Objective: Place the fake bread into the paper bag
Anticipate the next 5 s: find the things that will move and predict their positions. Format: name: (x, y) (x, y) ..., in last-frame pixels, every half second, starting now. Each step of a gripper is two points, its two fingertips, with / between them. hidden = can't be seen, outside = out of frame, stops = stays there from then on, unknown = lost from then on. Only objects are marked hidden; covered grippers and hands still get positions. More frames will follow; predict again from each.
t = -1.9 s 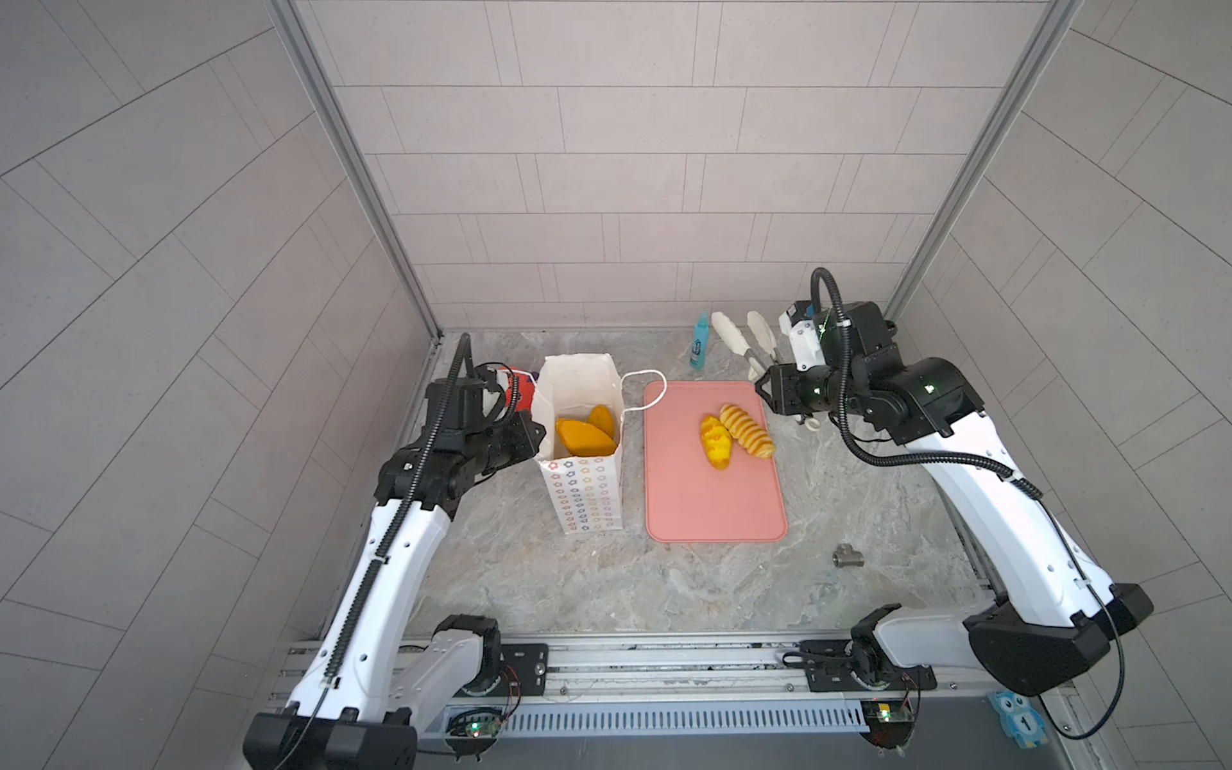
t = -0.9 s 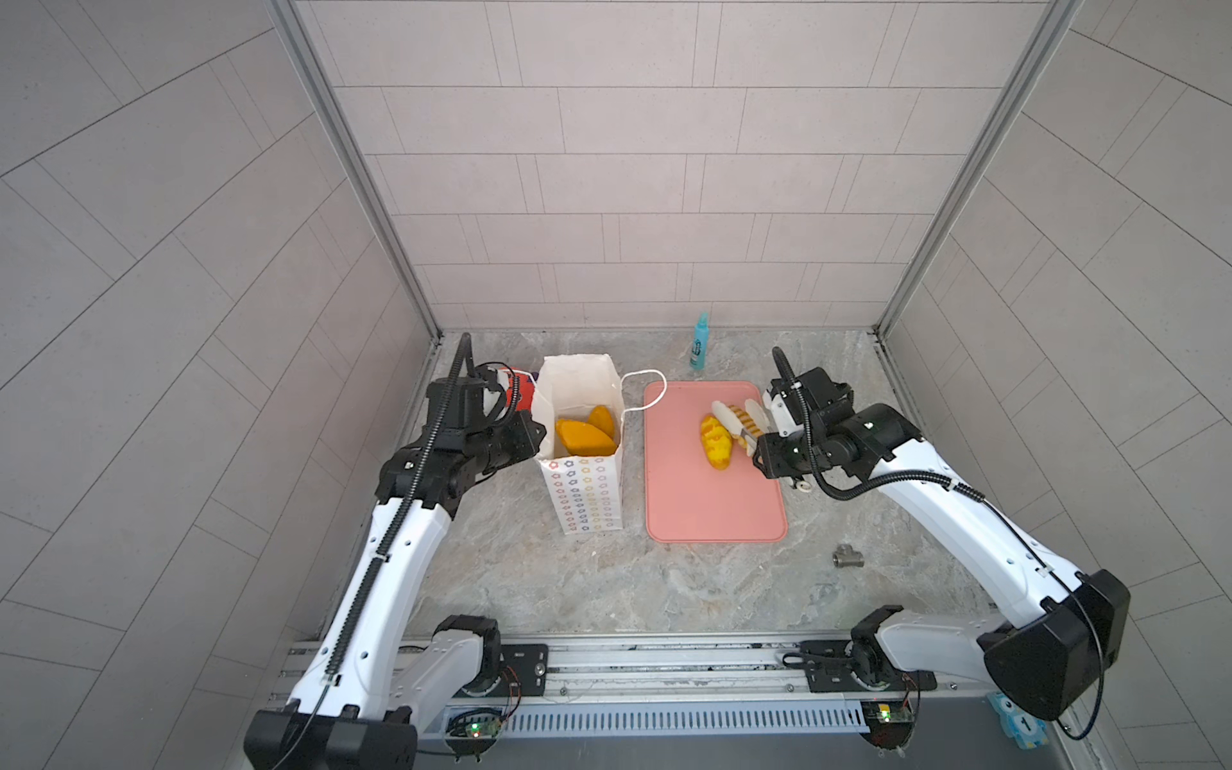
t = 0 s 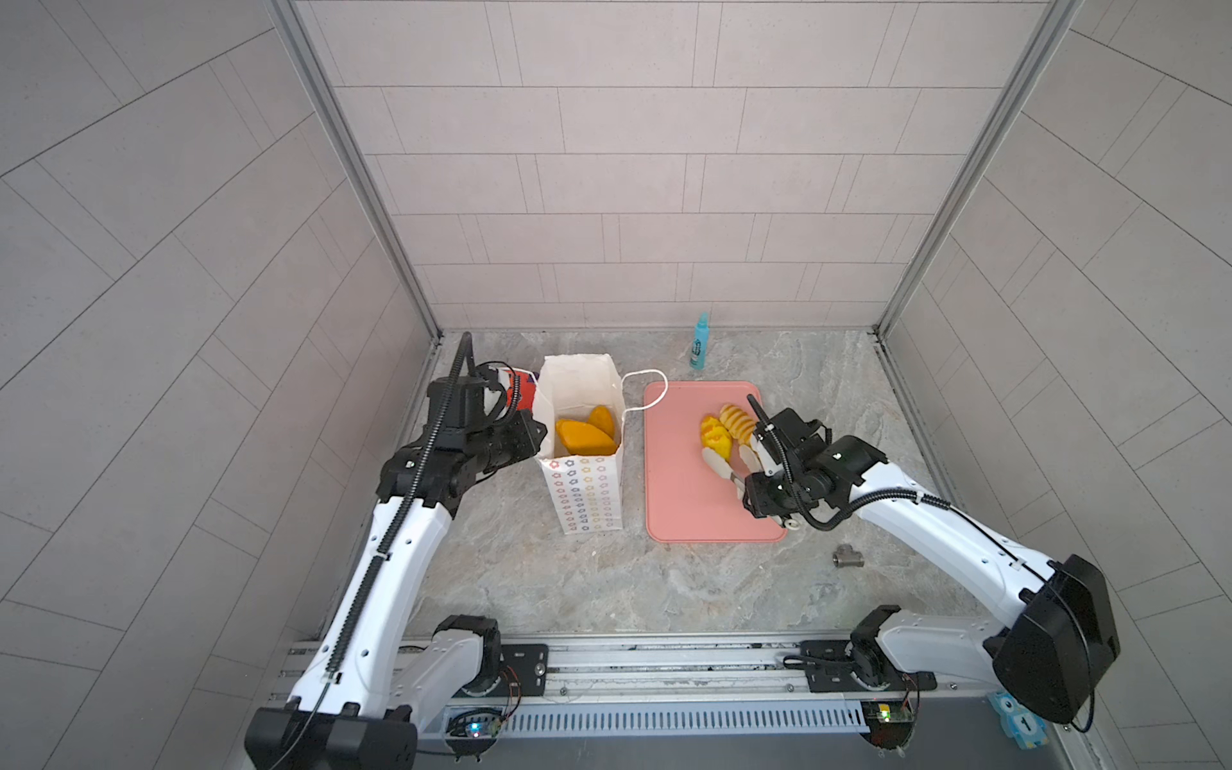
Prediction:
yellow braided bread: (716, 441) (716, 441) (716, 441) (716, 441) (713, 439) (709, 427) (710, 409) (722, 377) (728, 364) (732, 335) (724, 305)
white-tipped tongs: (753, 481) (749, 485) (747, 482) (742, 475) (738, 472) (737, 462) (742, 452) (753, 427) (759, 416) (767, 393) (762, 371)
right gripper: (747, 497)/(776, 483) (743, 499)/(772, 485) (740, 493)/(768, 480) (734, 484)/(760, 474) (732, 480)/(753, 470) (732, 471)/(753, 461) (738, 463)/(759, 453) (753, 444)/(774, 435) (759, 436)/(780, 426) (767, 416)/(788, 407) (763, 397)/(785, 387)

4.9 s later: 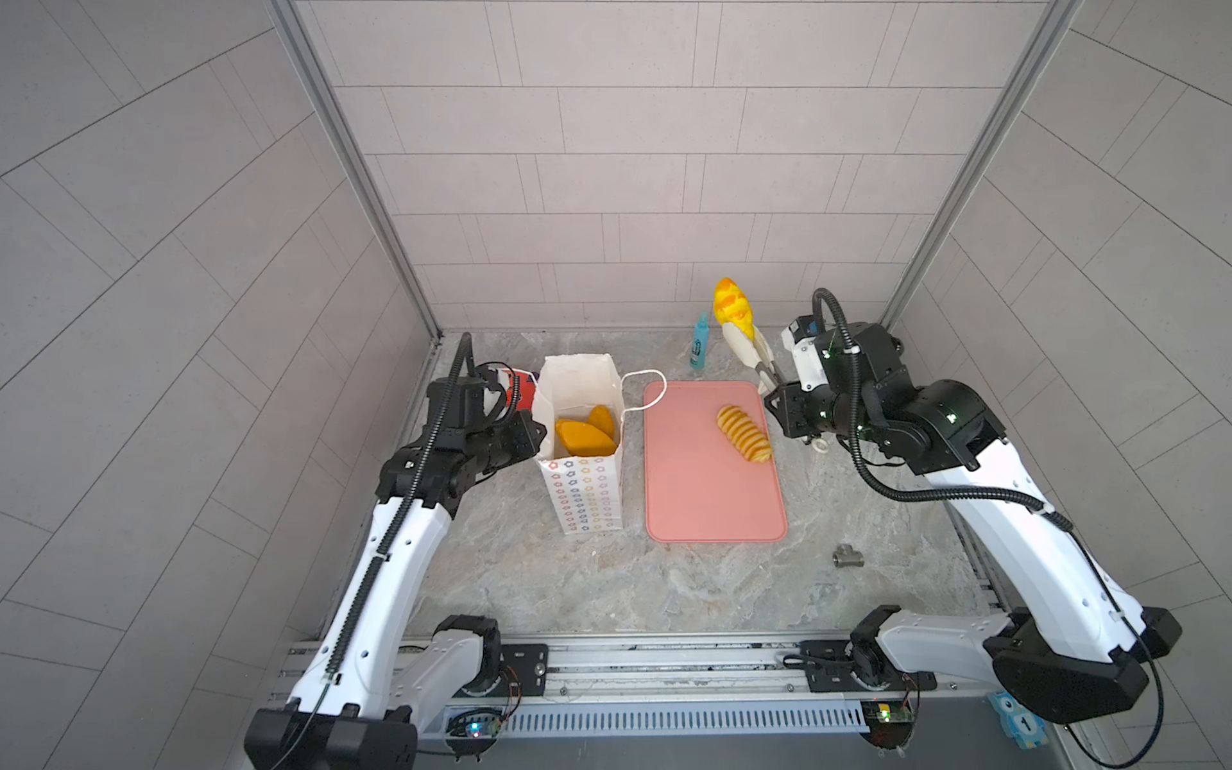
yellow braided bread: (733, 310) (697, 291) (654, 313) (611, 335) (584, 359) (586, 393) (601, 416) stops
white-tipped tongs: (770, 375) (739, 360) (702, 375) (665, 390) (640, 406) (634, 420) (630, 421) (634, 400) (679, 367) (750, 360) (777, 392)
right gripper: (770, 400)/(791, 391) (743, 389)/(766, 375) (709, 402)/(730, 387) (675, 416)/(694, 399) (650, 429)/(667, 412) (640, 439)/(658, 420) (634, 440)/(655, 417) (640, 426)/(664, 400) (682, 396)/(710, 373) (745, 385)/(778, 369) (767, 408)/(800, 395)

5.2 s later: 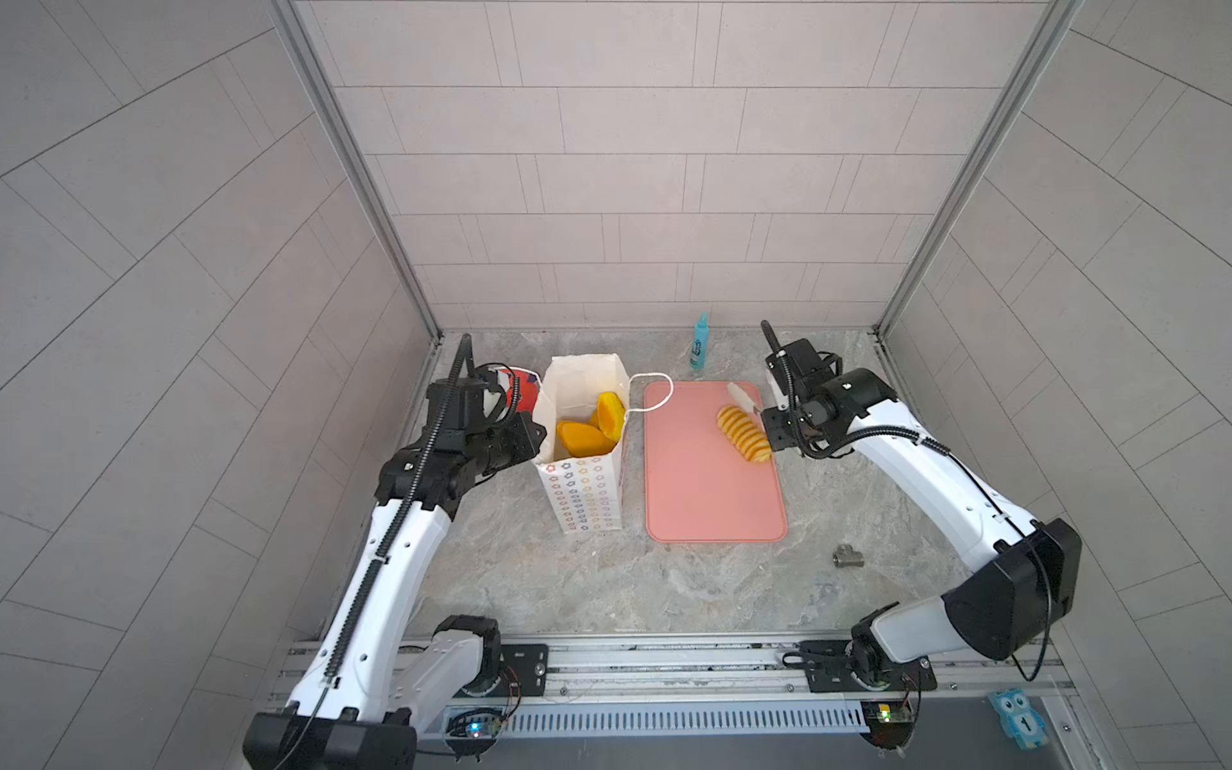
striped bread loaf: (745, 433) (745, 433) (744, 433) (740, 433) (737, 427) (737, 403) (737, 360) (683, 328) (604, 352) (595, 365) (585, 378)
white-tipped tongs: (776, 410) (765, 425) (757, 434) (755, 435) (756, 432) (760, 414) (762, 379) (721, 358) (645, 379) (633, 394) (633, 393)
right gripper: (764, 422)/(797, 410) (753, 433)/(783, 421) (746, 438)/(774, 427) (745, 438)/(770, 429) (749, 435)/(770, 427) (755, 422)/(777, 413) (762, 398)/(783, 387) (725, 387)/(748, 372) (656, 406)/(676, 387) (640, 416)/(659, 398) (638, 415)/(660, 395)

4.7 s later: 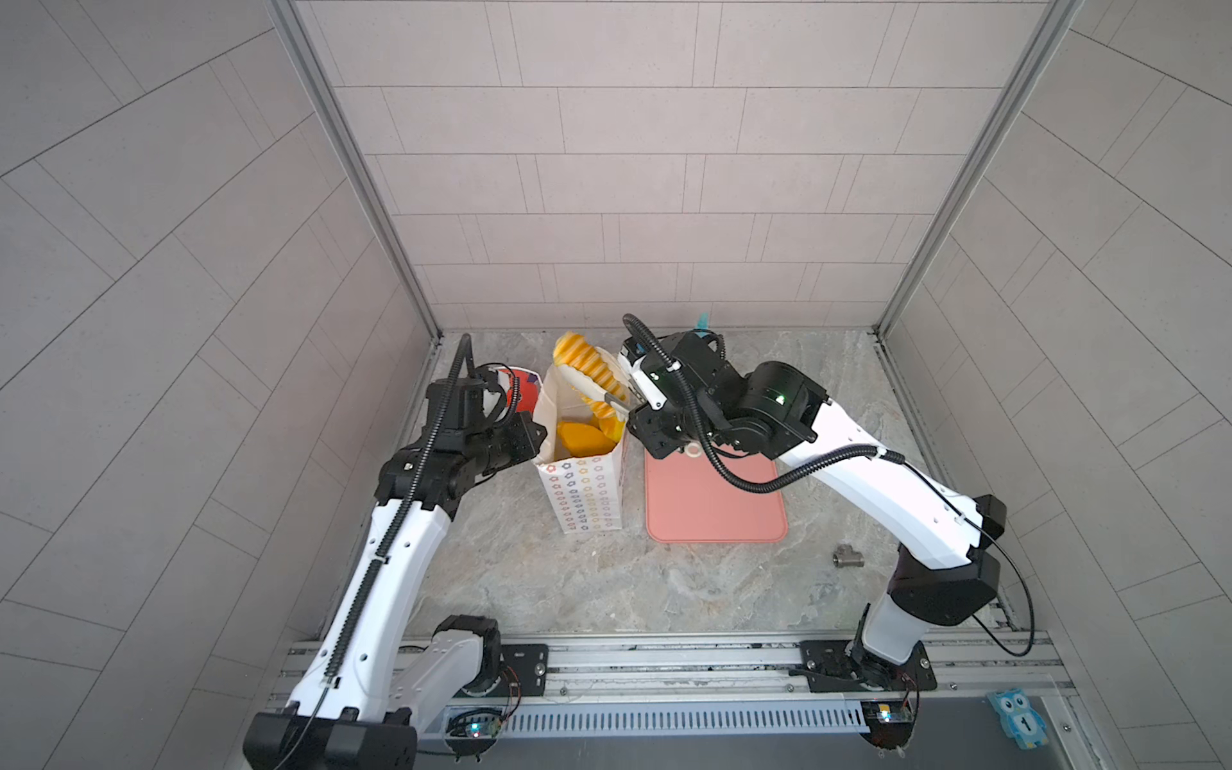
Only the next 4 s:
striped bread loaf: (591, 370) (581, 386) (572, 400) stops
white-tipped tongs: (628, 400) (637, 386) (660, 367) (779, 350) (829, 377) (830, 421) (824, 436) (833, 440) (835, 441)
left gripper: (545, 433)/(541, 425) (551, 414)/(537, 404) (551, 392)/(527, 382) (488, 367)/(461, 366) (457, 382)/(430, 381) (455, 416)/(430, 414) (465, 414)/(440, 414) (491, 428)/(466, 426) (513, 428)/(488, 425)
right gripper: (633, 420)/(653, 402) (643, 410)/(666, 389) (664, 396)/(692, 372) (769, 373)/(804, 361) (814, 390)/(848, 385) (815, 426)/(846, 422) (805, 443)/(839, 441) (814, 446)/(849, 446) (804, 451)/(841, 451)

